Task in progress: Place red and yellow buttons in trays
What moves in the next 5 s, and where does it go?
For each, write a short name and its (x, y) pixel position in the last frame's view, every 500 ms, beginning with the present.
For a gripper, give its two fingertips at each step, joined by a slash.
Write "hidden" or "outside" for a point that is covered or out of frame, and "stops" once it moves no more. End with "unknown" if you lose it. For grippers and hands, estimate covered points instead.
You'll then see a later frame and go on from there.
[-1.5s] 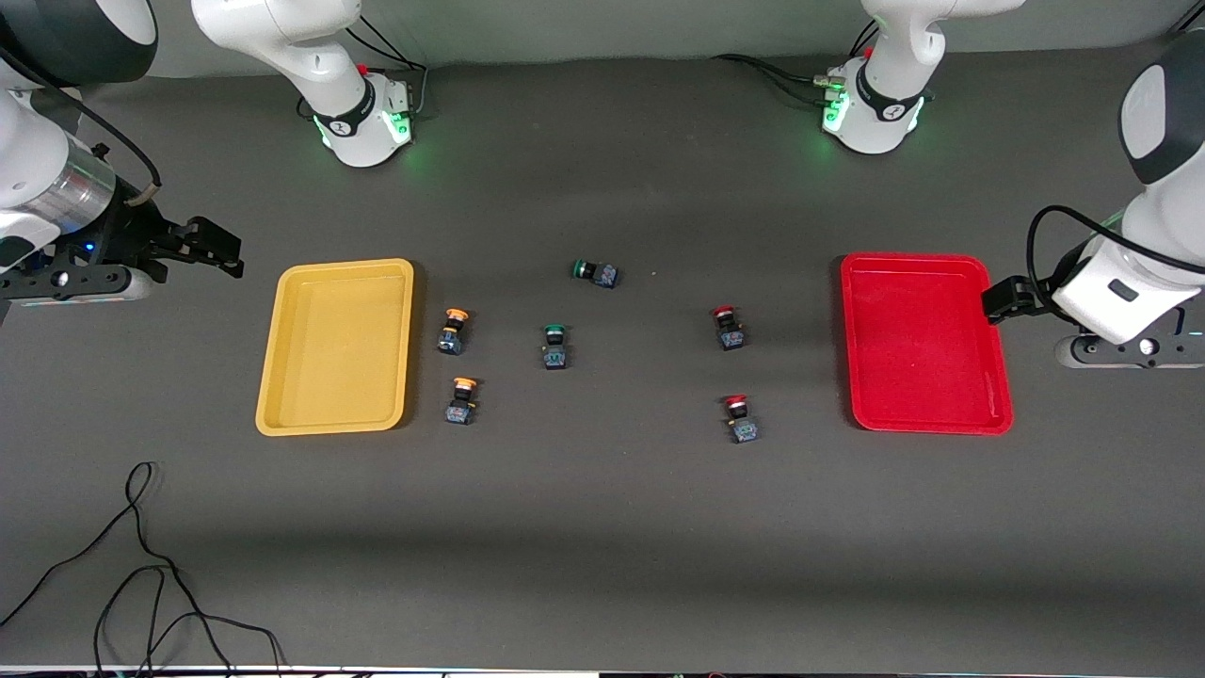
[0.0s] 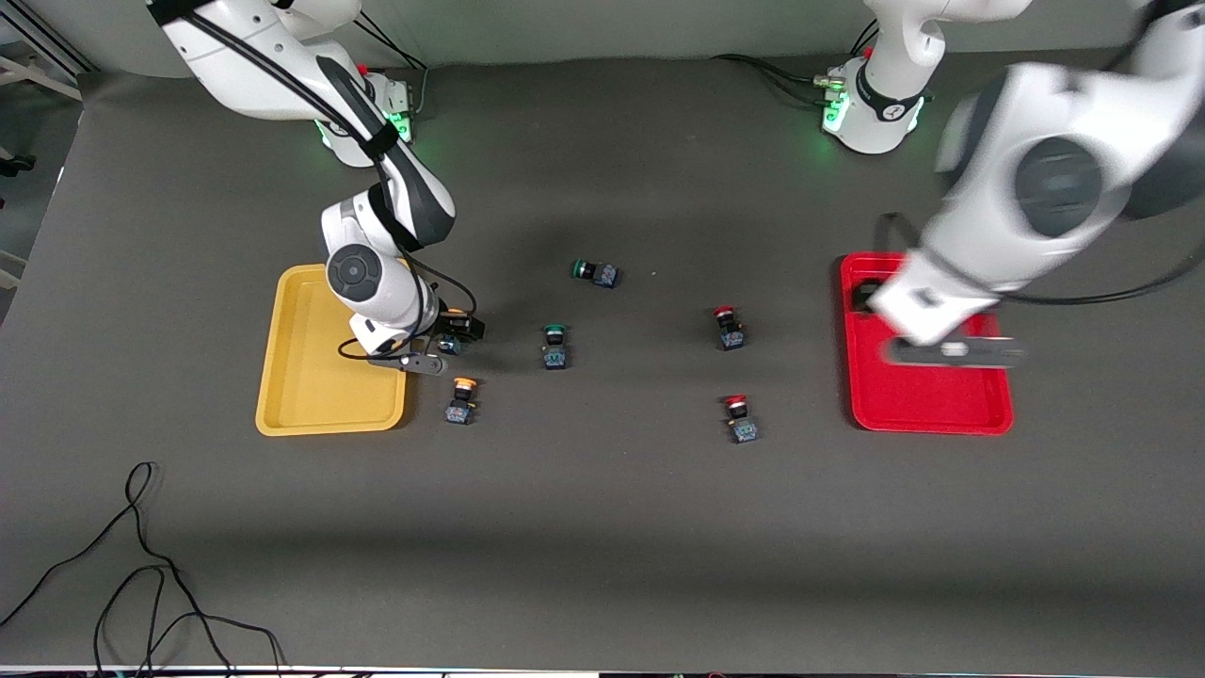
yellow-capped push button: (454, 331) (416, 332) (377, 333) (345, 334) (339, 335) hidden (339, 335) stops
yellow-capped push button: (461, 399) (461, 399) (461, 399) (461, 399) (461, 399) (461, 399) (448, 396) (415, 386) (381, 377) (367, 373) (367, 373)
red-capped push button: (727, 328) hidden hidden hidden hidden (899, 307) (887, 313) hidden hidden (887, 313) hidden
robot's left gripper: (865, 314)/(937, 315) (730, 319)/(787, 318) (707, 334)/(752, 331) (712, 337)/(732, 335) (761, 327)/(784, 322) (920, 324)/(944, 321) (876, 317)/(902, 316) (856, 334)/(911, 329) (738, 401)/(788, 388) (722, 431)/(764, 418) (726, 424)/(746, 418)
robot's right gripper: (427, 329)/(473, 335) (437, 332)/(465, 336) (424, 337)/(440, 340) (328, 333)/(344, 335) (330, 353)/(377, 361) (432, 388)/(478, 395) (442, 401)/(480, 407) (427, 406)/(449, 410) (350, 371)/(374, 376) (292, 362)/(344, 373) (159, 296)/(218, 297)

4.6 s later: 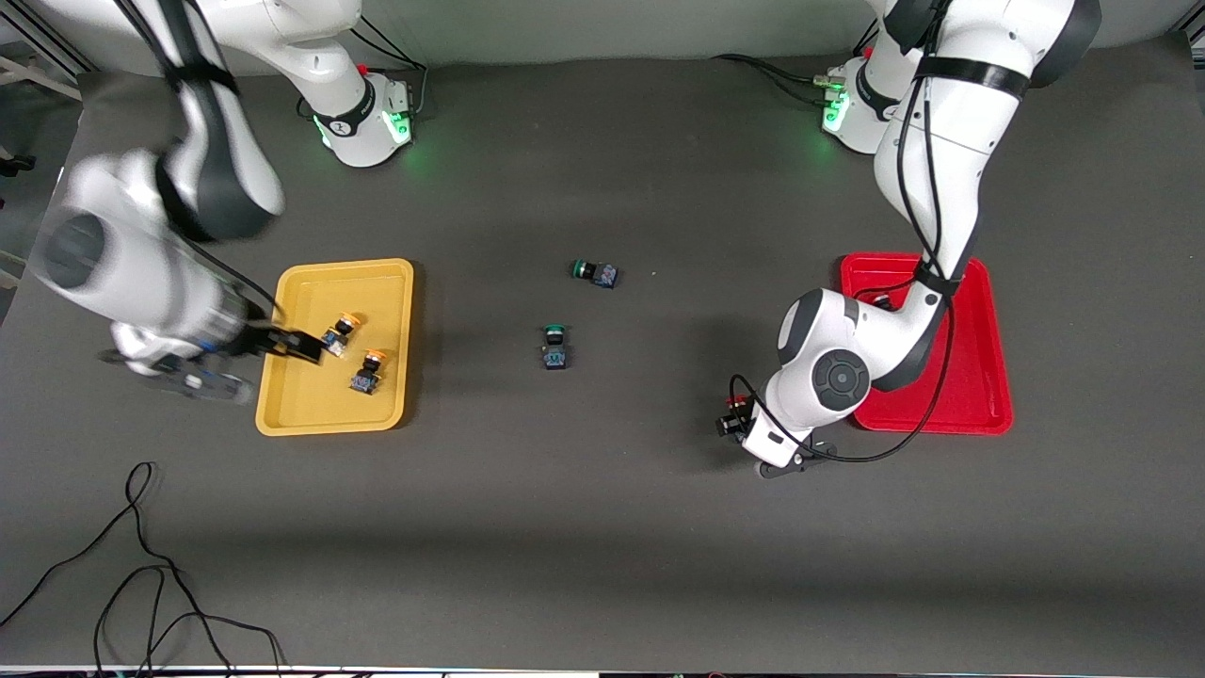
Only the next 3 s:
red-capped push button: (740, 418) (753, 405) (847, 390) (953, 374) (957, 373) (951, 373) (947, 373)
robot's left gripper: (726, 430)/(758, 420) (736, 416)/(757, 410) (901, 387)/(926, 384) (951, 377)/(972, 375) (941, 366)/(981, 364) (1012, 322)/(1081, 316) (998, 296)/(1075, 293)
robot's right gripper: (261, 349)/(316, 357) (138, 284)/(199, 283) (142, 277)/(210, 272) (147, 283)/(216, 279) stops

